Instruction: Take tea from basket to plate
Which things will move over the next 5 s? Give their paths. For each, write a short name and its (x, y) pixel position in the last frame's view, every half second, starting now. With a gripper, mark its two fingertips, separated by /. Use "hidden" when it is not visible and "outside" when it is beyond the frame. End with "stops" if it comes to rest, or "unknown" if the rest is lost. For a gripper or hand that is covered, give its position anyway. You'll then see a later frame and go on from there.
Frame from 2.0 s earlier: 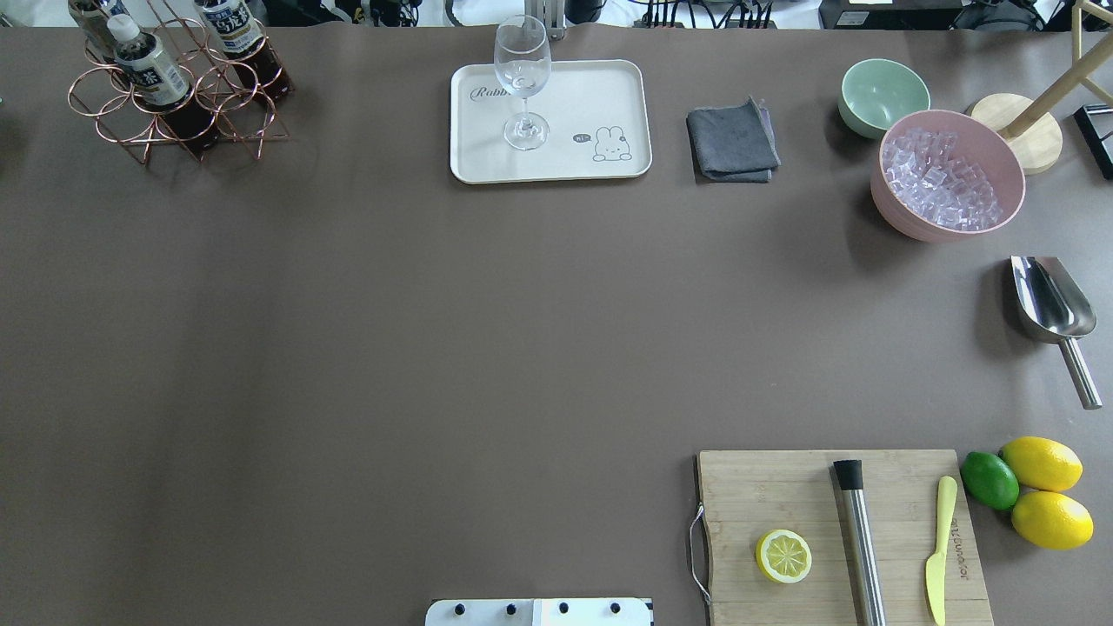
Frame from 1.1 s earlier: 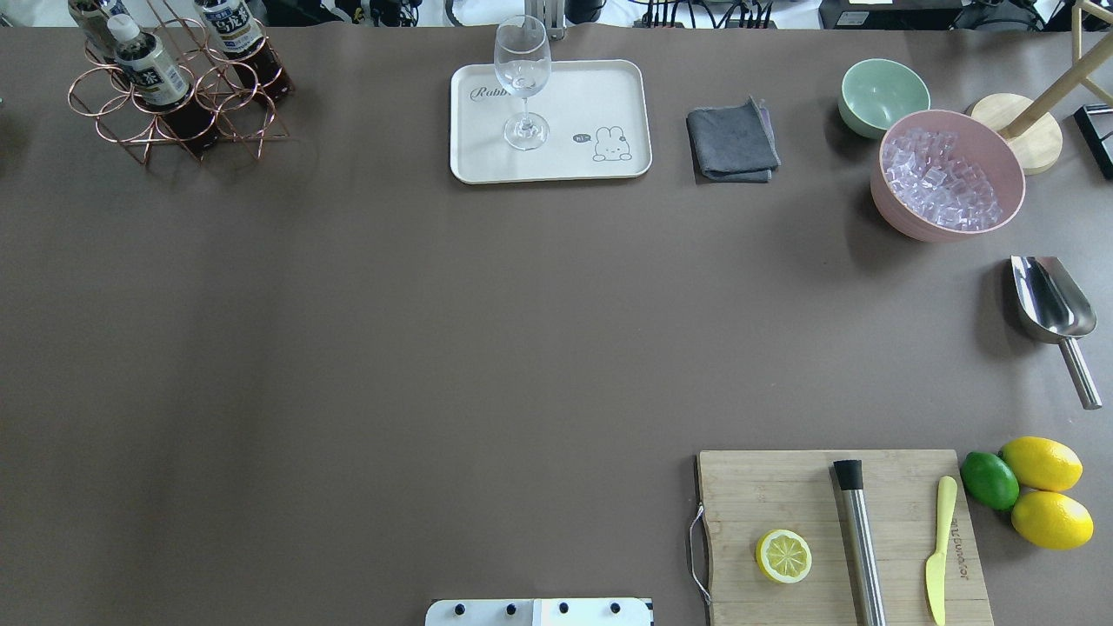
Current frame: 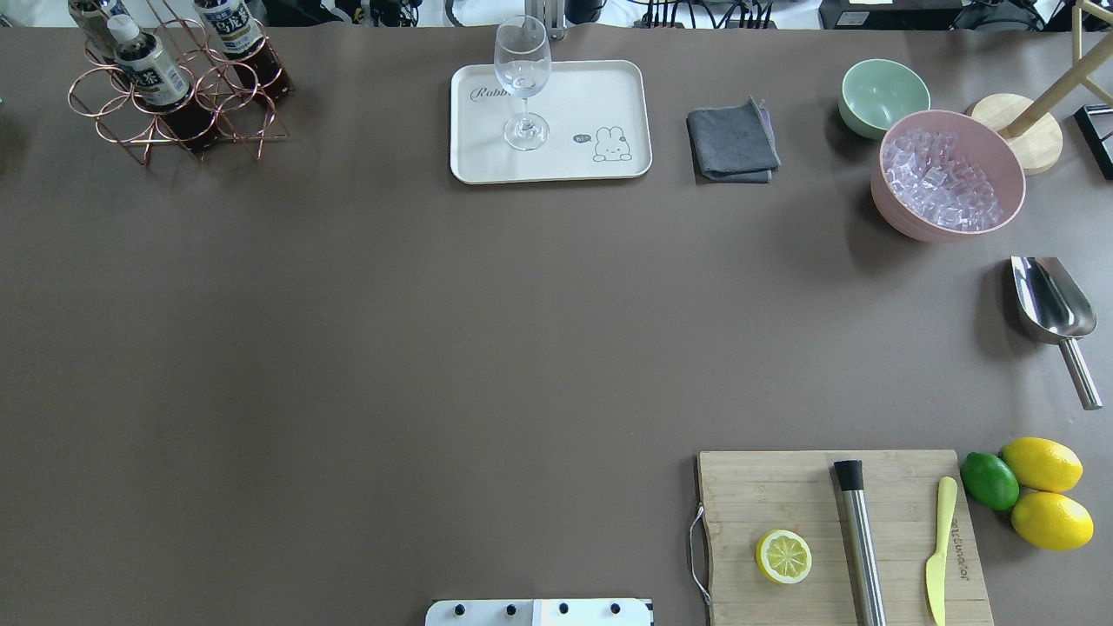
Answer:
copper wire basket: (177, 87) (177, 87) (177, 87) (177, 87) (177, 87) (177, 87) (177, 87) (172, 88) (149, 75) (143, 119) (203, 173)
tea bottle: (238, 36) (238, 36) (238, 36) (238, 36) (238, 36) (238, 36) (238, 36) (238, 38) (228, 23) (223, 54) (283, 109)
tea bottle: (163, 85) (163, 85) (163, 85) (163, 85) (163, 85) (163, 85) (163, 85) (159, 85) (137, 72) (119, 113) (189, 180)
tea bottle: (111, 36) (111, 36) (111, 36) (111, 36) (111, 36) (111, 36) (111, 36) (107, 35) (83, 20) (60, 51) (121, 116)

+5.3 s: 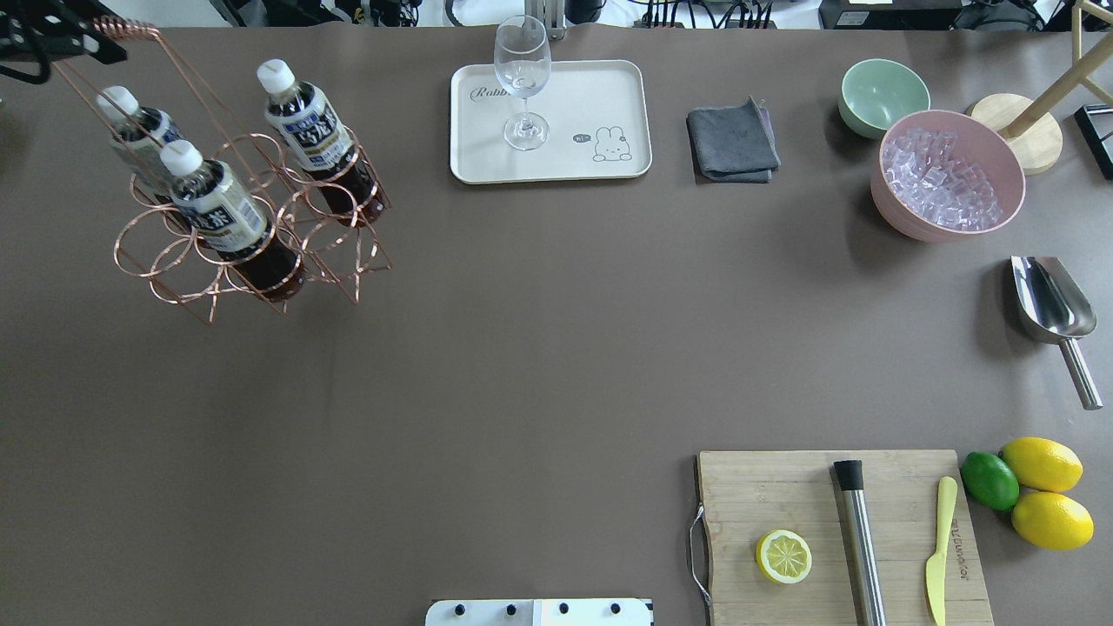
copper wire basket: (244, 209) (415, 277) (524, 330) (552, 353) (569, 365) stops
tea bottle: (323, 146) (488, 211) (597, 271) (625, 302) (636, 308) stops
tea bottle: (237, 224) (410, 296) (522, 355) (549, 382) (569, 393) stops
tea bottle: (163, 160) (332, 234) (442, 290) (469, 311) (486, 328) stops
robot's left gripper: (132, 46)/(132, 68) (377, 149)/(379, 171) (505, 215)/(507, 237) (552, 260)/(553, 283) (567, 285)/(569, 306) (570, 285)/(571, 306) (569, 282)/(571, 303) (567, 276)/(568, 297) stops
robot's right gripper: outside outside outside outside (1034, 252)/(1100, 278) (806, 231)/(878, 267) (670, 244)/(743, 282) (635, 263)/(705, 297) (609, 273)/(675, 304) (621, 288)/(653, 303) (628, 280)/(656, 294)

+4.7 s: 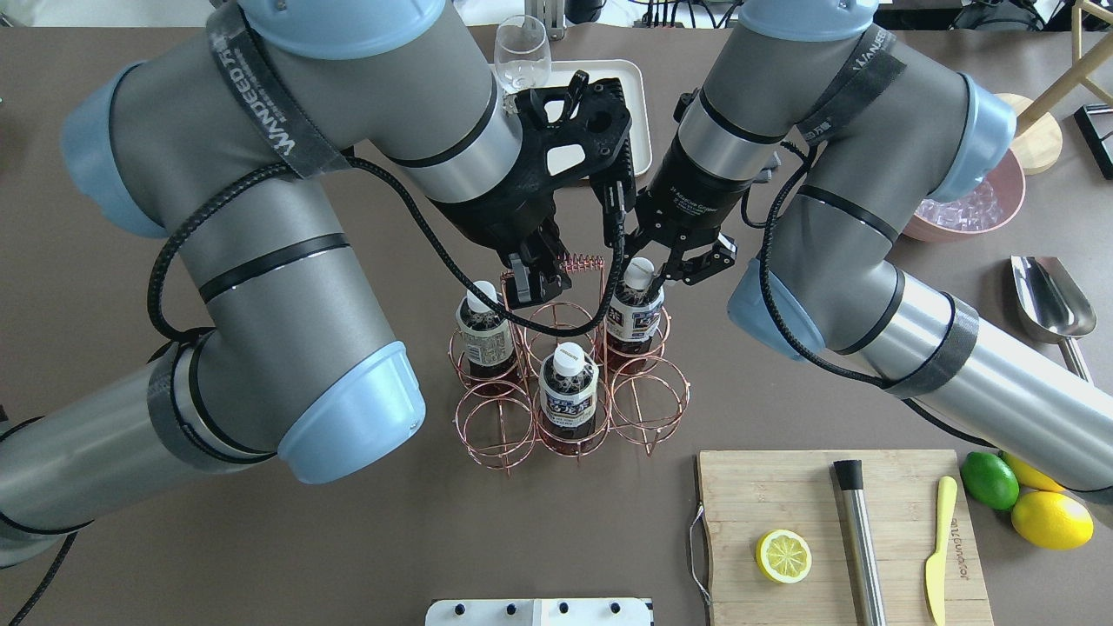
copper wire basket: (569, 363) (570, 362) (572, 360) (572, 360) (569, 363) (575, 351) (583, 322) (517, 306) (394, 260) (270, 214) (206, 173)
tea bottle: (635, 315) (636, 307) (638, 298) (648, 245) (640, 153) (631, 103) (617, 69) (614, 75) (615, 81) stops
tea bottle: (569, 395) (570, 393) (572, 390) (573, 388) (567, 395) (569, 378) (577, 348) (508, 333) (384, 284) (260, 235) (185, 192)
tea bottle: (489, 334) (487, 334) (487, 335) (487, 337) (487, 335) (498, 315) (510, 284) (435, 271) (311, 226) (187, 181) (117, 139)
robot's left gripper: (564, 271)/(566, 292) (563, 271)/(564, 292) (562, 271)/(563, 292) (561, 271)/(562, 292) (561, 271)/(562, 292) (559, 263)/(561, 284) (552, 253)/(553, 275) (479, 180)/(481, 203) (318, 121)/(319, 144) (123, 65)/(124, 88) outside
robot's right gripper: (624, 286)/(653, 300) (628, 280)/(657, 293) (628, 273)/(657, 287) (652, 197)/(683, 215) (632, 104)/(663, 123) (617, 43)/(647, 56) (606, 37)/(633, 45) (607, 50)/(632, 54) (595, 54)/(638, 59) (580, 35)/(650, 41) (729, 85)/(802, 82)

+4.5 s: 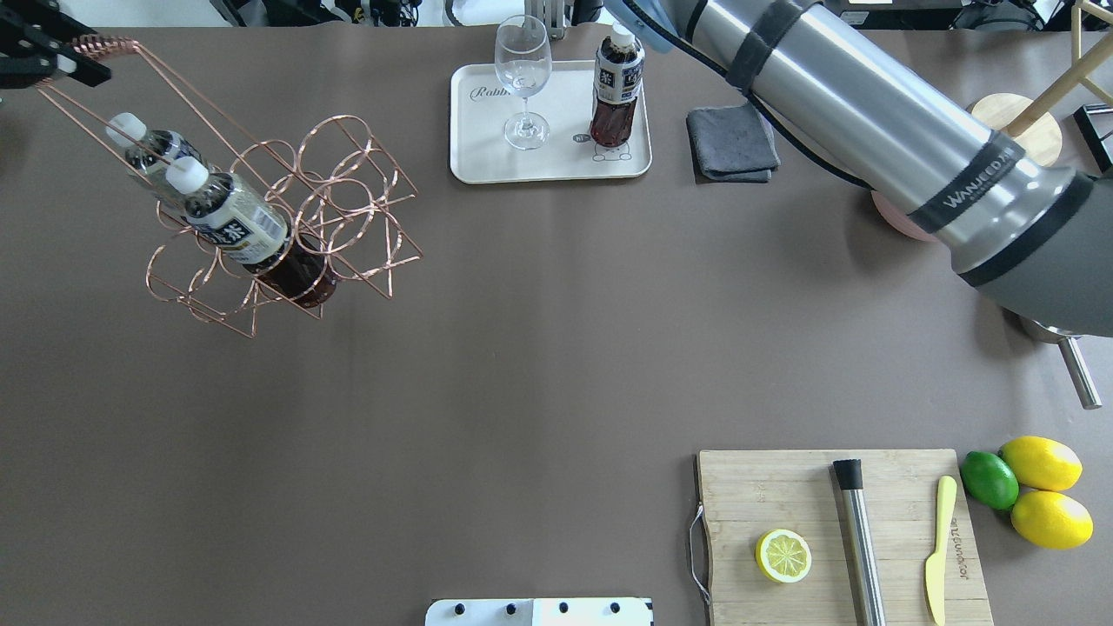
copper wire basket: (264, 212) (203, 171) (142, 131) (136, 106) (165, 92) (195, 77) (201, 79) (206, 82) (211, 85) (215, 91) (221, 94)
tea bottle: (254, 233) (182, 189) (110, 146) (103, 117) (138, 97) (174, 78) (181, 81) (186, 86) (191, 90) (196, 95) (207, 100)
tea bottle: (181, 179) (114, 137) (47, 95) (45, 68) (86, 52) (126, 36) (134, 36) (140, 38) (146, 40) (154, 41) (163, 48)
robot's left gripper: (113, 63)/(114, 86) outside outside outside outside outside outside outside outside outside outside
robot's right gripper: (582, 36)/(652, 41) (740, 89)/(813, 86) (1050, 204)/outside outside outside outside outside outside stops

